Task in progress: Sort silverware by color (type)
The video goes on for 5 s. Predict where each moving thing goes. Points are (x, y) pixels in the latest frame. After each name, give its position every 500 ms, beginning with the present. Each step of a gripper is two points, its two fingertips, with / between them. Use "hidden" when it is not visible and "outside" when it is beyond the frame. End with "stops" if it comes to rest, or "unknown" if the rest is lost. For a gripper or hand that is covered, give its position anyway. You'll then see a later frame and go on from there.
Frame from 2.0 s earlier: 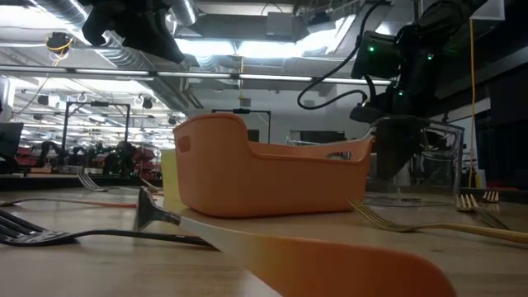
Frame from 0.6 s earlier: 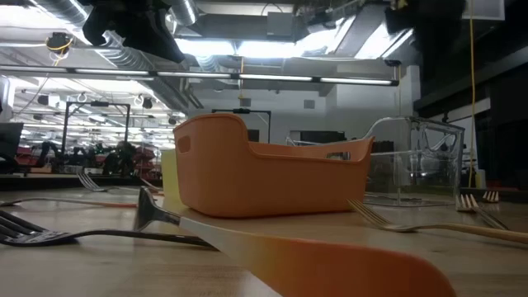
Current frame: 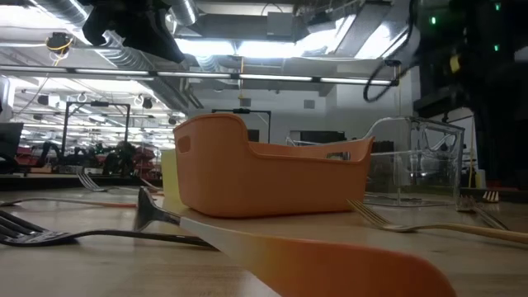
clear plastic bin: (375, 163) (375, 163) (371, 163) (363, 163) (362, 163) (367, 163) (368, 164) stops
robot's right gripper: (493, 144)/(489, 144) (478, 160)/(475, 160) (468, 170)/(465, 170) (463, 176)/(461, 176) (476, 177)/(473, 177) (488, 192)/(484, 191) (484, 185)/(481, 184) (485, 179)/(485, 179) (480, 180)/(485, 179) (466, 179)/(472, 178) (455, 161)/(462, 161)

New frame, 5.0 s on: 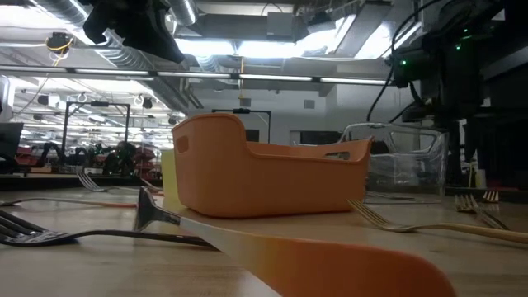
gold fork: (495, 198) (495, 198) (495, 198) (491, 198) (488, 199) (480, 196) (469, 173) (438, 125) (371, 75) (309, 52) (294, 59)
robot's right gripper: (455, 161)/(462, 161) (465, 179)/(473, 179) (473, 193)/(483, 193) (481, 205)/(491, 206) (487, 206)/(488, 206) (481, 202)/(482, 202) (460, 174)/(460, 174) (421, 119)/(421, 119) (352, 66)/(352, 66) (292, 37)/(292, 37) (265, 49)/(265, 49)

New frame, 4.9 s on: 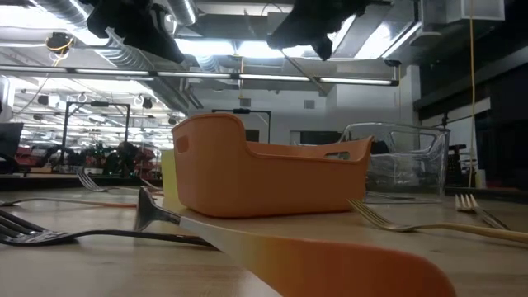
gold fork: (294, 61) (295, 51) (328, 42) (344, 42) (301, 78) (294, 120) (283, 128) hidden hidden hidden hidden
robot's left gripper: (183, 60)/(182, 61) (183, 60)/(182, 61) (183, 60)/(182, 61) (183, 60)/(182, 61) (183, 60)/(182, 61) (183, 60)/(182, 61) (183, 60)/(182, 61) (183, 60)/(182, 61) (182, 61)/(181, 61) (195, 48)/(195, 48) (206, 70)/(210, 68)
robot's right gripper: (268, 45)/(268, 45) (269, 39)/(269, 39) (318, 50)/(318, 50) (304, 41)/(304, 41) (279, 82)/(279, 82) (271, 128)/(271, 128) (256, 124)/(256, 124) (256, 139)/(255, 142) (256, 122)/(255, 127) (264, 13)/(264, 20) outside

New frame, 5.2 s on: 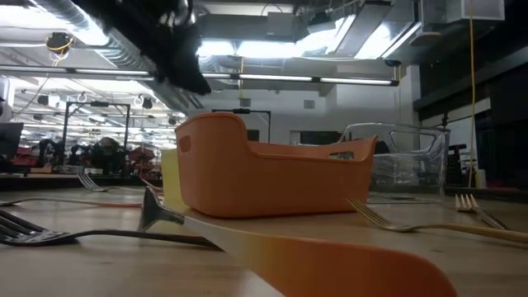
gold fork: (180, 189) (180, 189) (180, 189) (180, 189) (180, 189) (180, 189) (205, 159) (246, 118) (264, 93) (282, 63) (295, 33)
robot's left gripper: (205, 94)/(209, 93) (198, 157)/(201, 157) (192, 175)/(194, 175) (188, 185)/(189, 186) (187, 190)/(187, 191) (190, 188)/(190, 188) (212, 158)/(212, 158) (243, 117)/(243, 117) (266, 90)/(266, 89) (287, 65)/(287, 65) (294, 31)/(294, 31)
robot's right gripper: outside outside (388, 35)/(390, 39) (412, 81)/(415, 85) (426, 113)/(429, 116) (422, 122)/(425, 126) (416, 117)/(419, 122) (416, 117)/(419, 122) (417, 118)/(419, 122) (423, 117)/(425, 123) (428, 118)/(430, 123)

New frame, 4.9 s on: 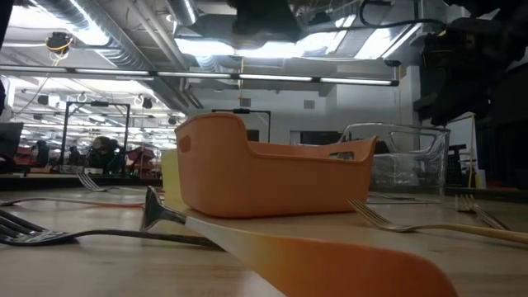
orange plastic bin: (272, 171) (272, 171) (272, 171) (272, 171) (267, 170) (263, 170) stops
gold fork: (295, 35) (295, 26) (285, 77) (276, 119) (280, 135) (284, 151) (287, 160) stops
robot's left gripper: (295, 36)/(295, 35) (295, 29)/(295, 28) (283, 79)/(283, 79) (268, 124)/(268, 124) (260, 138)/(260, 138) stops
robot's right gripper: (428, 118)/(430, 123) (428, 118)/(430, 123) (428, 118)/(429, 123) (427, 118)/(428, 123) (427, 118)/(428, 123) (427, 118)/(428, 123) (427, 118)/(428, 123) (419, 102)/(419, 109) (407, 46)/(404, 56) outside outside

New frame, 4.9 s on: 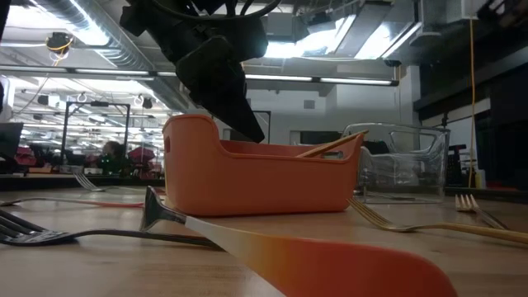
robot's left gripper: (260, 139)/(260, 138) (260, 139)/(260, 138) (260, 139)/(260, 138) (260, 139)/(260, 138) (260, 139)/(260, 138) (260, 139)/(260, 138) (260, 138)/(261, 138) (295, 88)/(296, 87) (310, 26)/(310, 24) outside outside
robot's right gripper: outside outside outside outside outside outside outside outside outside outside (452, 86)/(449, 87)

